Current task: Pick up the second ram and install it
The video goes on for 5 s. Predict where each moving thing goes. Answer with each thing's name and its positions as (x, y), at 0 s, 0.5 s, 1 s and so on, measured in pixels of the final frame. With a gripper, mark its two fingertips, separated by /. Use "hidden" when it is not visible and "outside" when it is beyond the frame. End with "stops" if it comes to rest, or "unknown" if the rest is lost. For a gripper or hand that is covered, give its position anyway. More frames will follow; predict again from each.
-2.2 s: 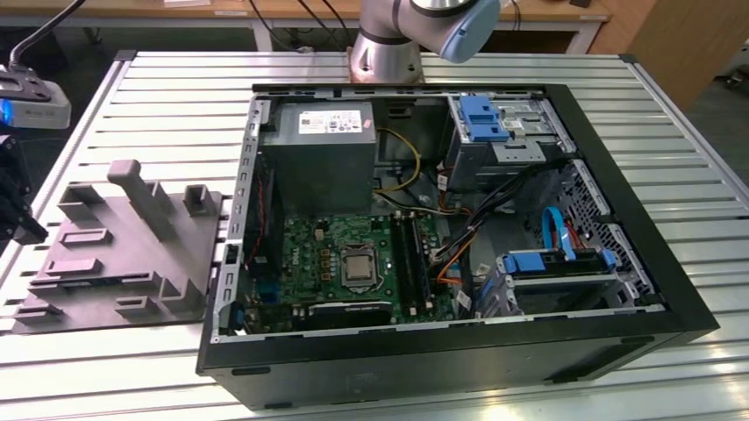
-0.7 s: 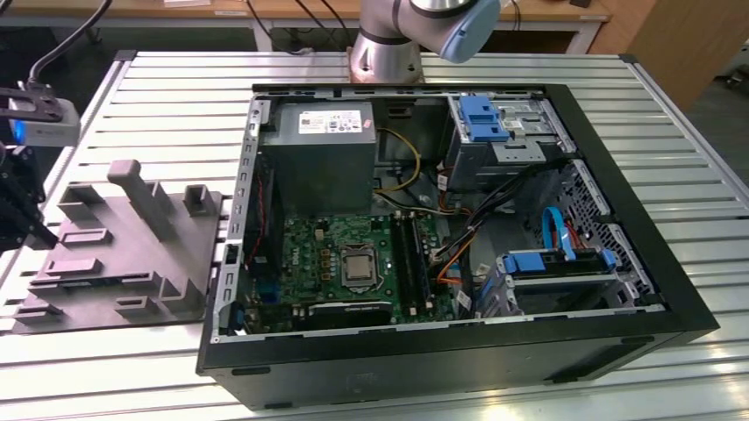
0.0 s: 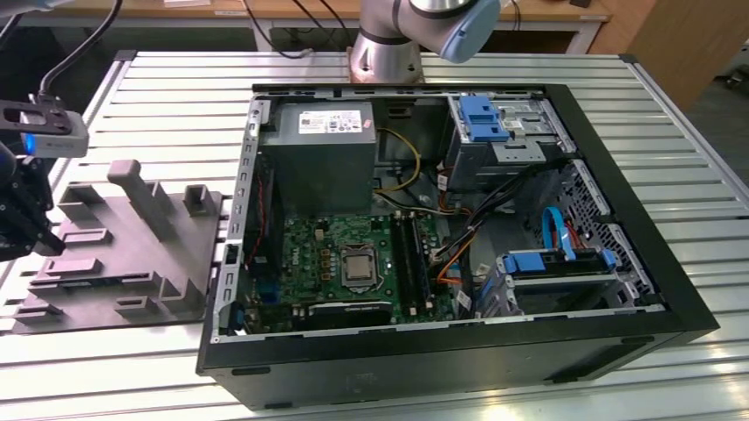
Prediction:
gripper: (61, 262)/(61, 263) (64, 266)/(64, 266) (67, 269)/(67, 269) (70, 273)/(70, 273) (74, 276)/(74, 277) (77, 279)/(77, 279) (78, 280)/(78, 281) (80, 281)/(80, 282) stops

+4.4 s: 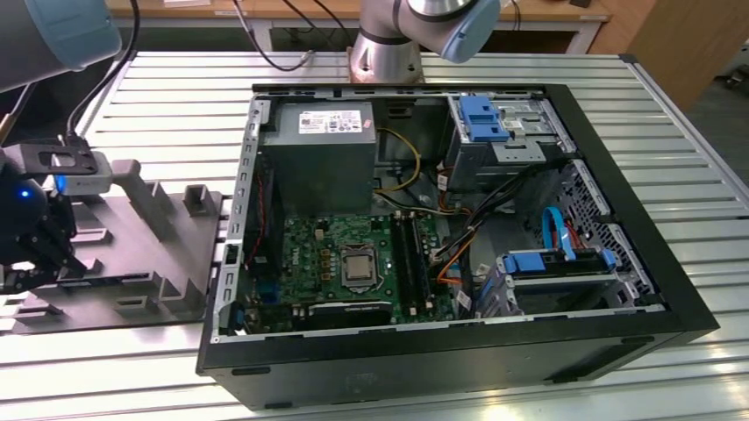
gripper: (83, 284)/(83, 284) (84, 285)/(84, 285) (84, 283)/(83, 286) (87, 276)/(81, 293) (89, 273)/(80, 297) (91, 276)/(83, 300) (94, 279)/(87, 303) (95, 279)/(87, 303) (94, 283)/(89, 300) stops

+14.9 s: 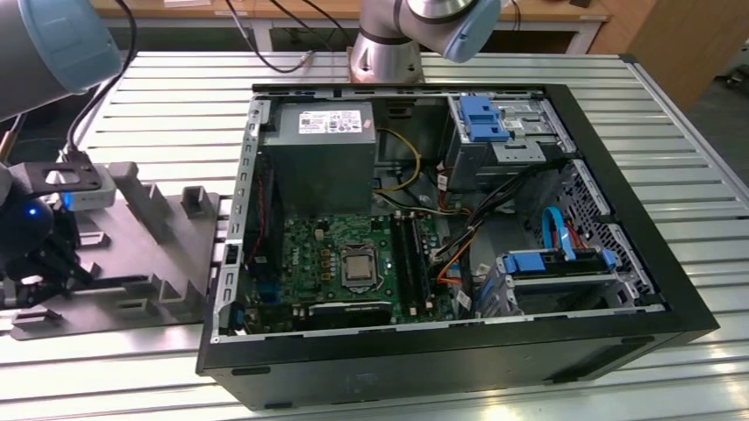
RAM stick: (89, 284) (85, 280) (81, 277) (77, 273) (74, 270) (70, 267) (66, 264) (58, 257) (49, 249) (40, 241) (32, 234)
gripper: (89, 292)/(89, 293) (85, 289)/(85, 290) (80, 285)/(80, 286) (80, 285)/(80, 286) (79, 285)/(79, 286) (73, 280)/(73, 281) (64, 273)/(64, 274) (55, 266)/(54, 267) (45, 258)/(44, 260) (34, 250)/(33, 252) (24, 243)/(23, 244)

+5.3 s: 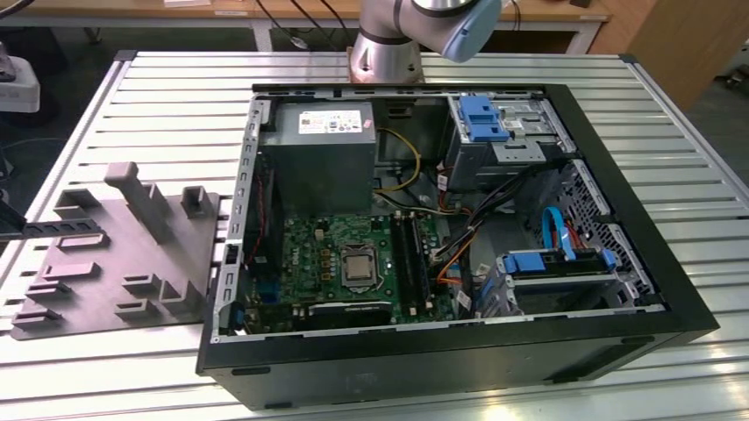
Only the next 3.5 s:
RAM stick: (28, 230) (28, 230) (28, 230) (27, 229) (23, 226) (19, 222) stops
gripper: (21, 240)/(21, 242) (21, 240)/(20, 242) (21, 240)/(20, 241) (21, 240)/(20, 241) (16, 237)/(15, 238) (10, 232)/(10, 234) stops

